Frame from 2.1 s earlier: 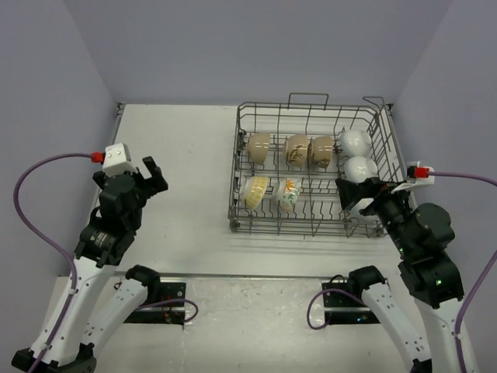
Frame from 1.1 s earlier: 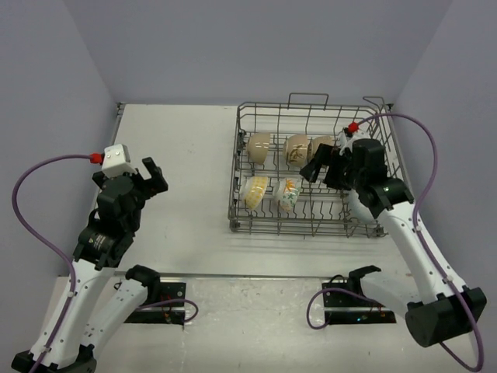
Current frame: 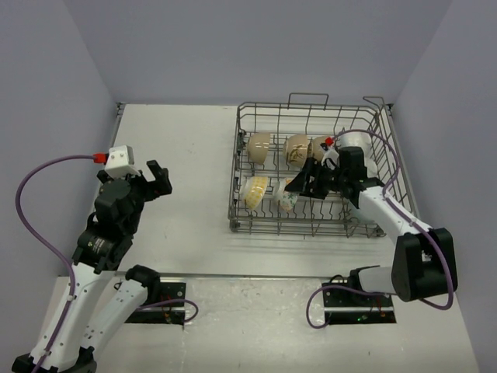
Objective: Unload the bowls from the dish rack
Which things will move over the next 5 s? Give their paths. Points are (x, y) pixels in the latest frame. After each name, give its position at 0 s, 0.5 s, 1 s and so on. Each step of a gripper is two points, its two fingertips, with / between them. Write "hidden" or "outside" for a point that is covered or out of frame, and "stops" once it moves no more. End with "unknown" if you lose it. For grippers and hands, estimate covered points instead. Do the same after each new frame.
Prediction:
white bowl with orange flower pattern: (287, 194) (287, 194) (287, 194) (286, 194) (286, 193) (286, 192) (287, 193) (288, 192) (289, 190) (285, 181) (280, 170)
robot's left gripper: (134, 174)/(166, 169) (135, 174)/(166, 169) (134, 174)/(166, 169) (135, 174)/(166, 169) (134, 174)/(166, 169) (135, 174)/(166, 169) (135, 174)/(166, 169) (135, 174)/(166, 168) (135, 173)/(166, 168) (135, 173)/(166, 168) (164, 130)/(195, 128)
robot's right gripper: (286, 188)/(297, 193) (284, 188)/(291, 191) (286, 188)/(288, 190) (286, 191)/(287, 192) (287, 191)/(287, 191) (287, 191)/(287, 191) (288, 192)/(289, 192) (289, 190)/(289, 191) (290, 188)/(290, 189) (294, 183)/(294, 183) (271, 170)/(272, 170)

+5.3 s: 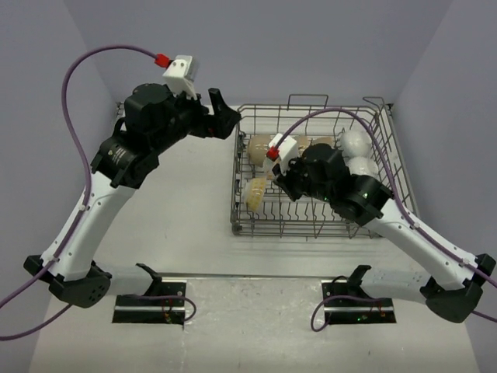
white bowl with orange flower pattern: (278, 165) (281, 166) (283, 164) (283, 162) (186, 111) (174, 125) (174, 132) stops
robot's left gripper: (209, 109)/(238, 114) (255, 143)/(280, 151) (262, 164)/(269, 166) (265, 158)/(265, 158) (188, 113)/(189, 113) (161, 131)/(161, 131) (162, 138)/(162, 138) (153, 145)/(169, 130) (123, 133)/(143, 115) (143, 168)/(170, 162) (143, 172)/(171, 167)
robot's right gripper: (274, 180)/(275, 179) (275, 195)/(275, 194) (274, 188)/(274, 188) (271, 185)/(272, 182) (282, 176)/(309, 149) (298, 186)/(326, 169) (291, 203)/(315, 185) (273, 184)/(296, 177) (260, 177)/(278, 185) (253, 185)/(264, 192) (250, 189)/(256, 193)

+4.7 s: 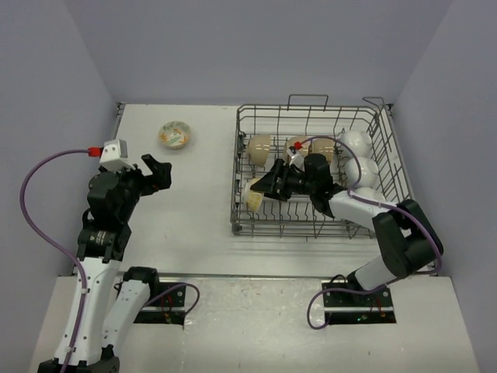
yellow checked bowl with blue inner rim: (254, 194) (254, 194) (253, 194) (254, 193) (253, 187) (253, 161) (282, 192) (287, 189) (291, 188) (293, 185) (248, 150)
robot's left gripper: (141, 169)/(169, 164) (144, 172)/(172, 168) (144, 173)/(172, 168) (144, 173)/(171, 168) (142, 173)/(170, 167) (172, 123)/(198, 123) (243, 144)/(270, 154) (262, 167)/(284, 177) (268, 173)/(278, 178) (277, 176)/(277, 176) (236, 148)/(236, 148)
robot's right gripper: (251, 188)/(259, 194) (249, 189)/(254, 192) (251, 187)/(253, 189) (251, 189)/(251, 190) (253, 184)/(253, 184) (244, 168)/(244, 167) (279, 216)/(279, 215) (282, 212)/(282, 211) (283, 209)/(284, 208) (283, 207)/(283, 206) (291, 192)/(315, 168)

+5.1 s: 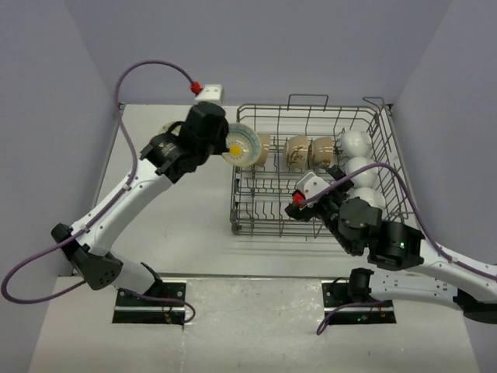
yellow checked bowl with blue inner rim: (241, 145) (162, 99) (171, 113) (172, 124) (173, 130) stops
robot's left gripper: (220, 137)/(221, 137) (147, 104)/(147, 104) (158, 117)/(158, 117) (160, 132)/(160, 132) (159, 133)/(160, 133) (160, 134)/(160, 134) (159, 133)/(161, 131) (146, 131)/(162, 119) (126, 129)/(151, 114) (133, 179)/(161, 170) (133, 180)/(162, 171)
robot's right gripper: (294, 190)/(321, 165) (310, 192)/(342, 171) (299, 201)/(328, 177) (299, 202)/(327, 178) (301, 202)/(329, 178) (301, 203)/(329, 179) (301, 203)/(329, 179) (304, 196)/(334, 176) (285, 164)/(311, 160) (267, 146)/(289, 153) (260, 138)/(281, 145)

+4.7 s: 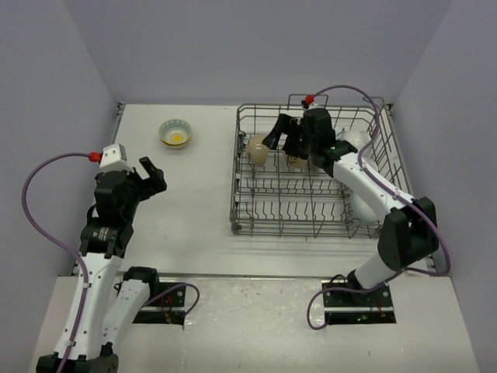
plain beige bowl: (259, 150) (259, 150) (259, 150) (258, 150) (258, 150) (258, 150) (257, 149) (257, 149) (256, 148) (256, 147) (257, 138)
robot's right gripper: (264, 142)/(286, 149) (259, 142)/(279, 148) (252, 144)/(270, 148) (251, 143)/(264, 148) (250, 146)/(260, 150) (252, 145)/(257, 149) (255, 146)/(257, 148) (255, 146)/(256, 146) (256, 143)/(256, 144) (256, 143)/(256, 144) (258, 134)/(258, 134)

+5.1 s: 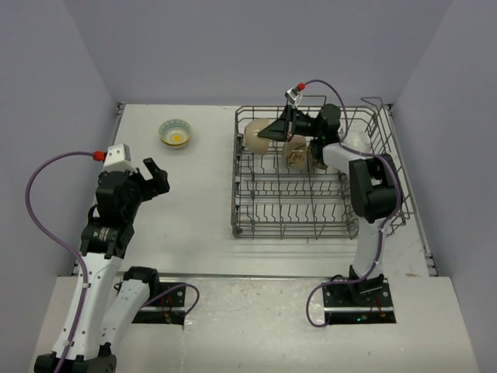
plain beige bowl: (257, 136) (264, 167) (274, 183) (280, 184) (276, 182) (237, 168) (202, 155) (207, 162) stops
robot's left gripper: (136, 180)/(165, 172) (162, 137)/(189, 134) (236, 140)/(264, 149) (260, 173)/(279, 183) (262, 174)/(264, 175) (188, 149)/(190, 148) (186, 160)/(187, 159) (194, 166)/(195, 166) (189, 166)/(201, 161) (165, 146)/(189, 134) (148, 172)/(177, 169)
robot's right gripper: (258, 135)/(258, 136) (248, 178)/(248, 177) (268, 213)/(268, 211) (271, 207)/(271, 205) (268, 204)/(268, 202) (270, 193)/(290, 163) (305, 184)/(336, 161) (310, 197)/(338, 174) (297, 185)/(326, 172) (299, 159)/(323, 159) (297, 136)/(313, 138)

